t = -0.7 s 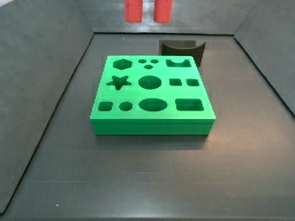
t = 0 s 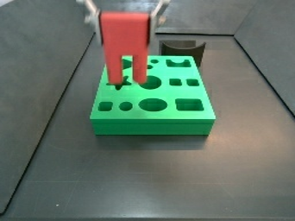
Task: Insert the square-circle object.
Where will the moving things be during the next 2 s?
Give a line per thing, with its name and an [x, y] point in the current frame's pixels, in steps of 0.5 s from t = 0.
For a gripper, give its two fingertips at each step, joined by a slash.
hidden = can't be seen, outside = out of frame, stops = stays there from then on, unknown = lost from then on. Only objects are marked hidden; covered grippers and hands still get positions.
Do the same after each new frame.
red square-circle peg: [125, 45] [113, 70] [111, 80] [110, 86] [107, 94]
green shape-sorter block: [153, 95] [153, 95] [153, 95] [151, 95] [146, 96]
robot gripper: [101, 45]/[151, 45] [91, 71]/[137, 70] [90, 81]/[133, 80] [90, 88]/[131, 87] [88, 97]/[127, 98]

